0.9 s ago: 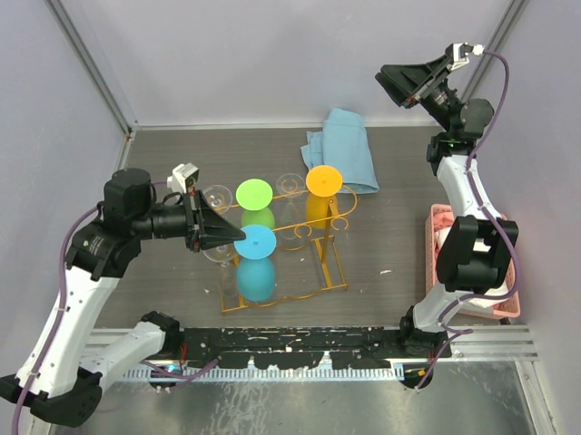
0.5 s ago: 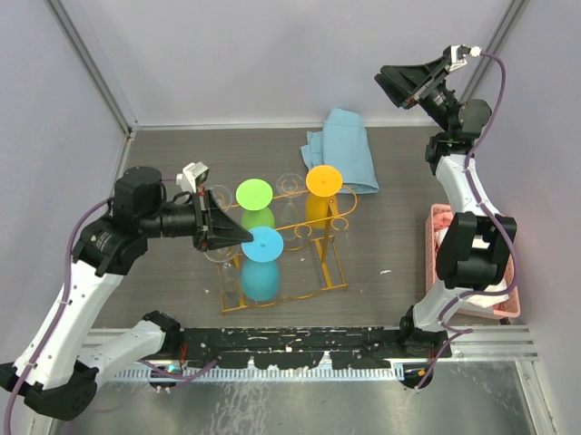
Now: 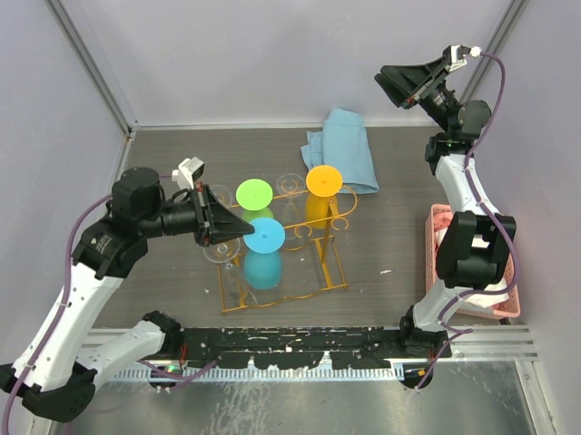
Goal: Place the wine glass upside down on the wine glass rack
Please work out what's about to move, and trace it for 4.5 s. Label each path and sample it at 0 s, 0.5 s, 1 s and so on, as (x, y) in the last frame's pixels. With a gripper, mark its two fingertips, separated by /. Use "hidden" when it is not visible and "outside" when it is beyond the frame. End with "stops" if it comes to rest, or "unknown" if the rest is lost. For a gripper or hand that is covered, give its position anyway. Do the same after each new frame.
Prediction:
robot's left gripper: (254, 229)/(254, 228) (250, 226)/(250, 226) (247, 230)/(250, 227) (245, 231)/(249, 223) (238, 232)/(243, 225) (231, 223)/(236, 217) (195, 206)/(219, 196) (154, 188)/(189, 179) (143, 169)/(183, 159) (142, 162)/(178, 147)
robot's right gripper: (382, 68)/(377, 75) (382, 68)/(376, 75) (382, 68)/(376, 75) (383, 68)/(376, 75) (383, 67)/(377, 75) (385, 66)/(378, 75) (386, 65)/(377, 78) (380, 76)/(388, 88) (372, 104)/(400, 112) (388, 119)/(423, 128)

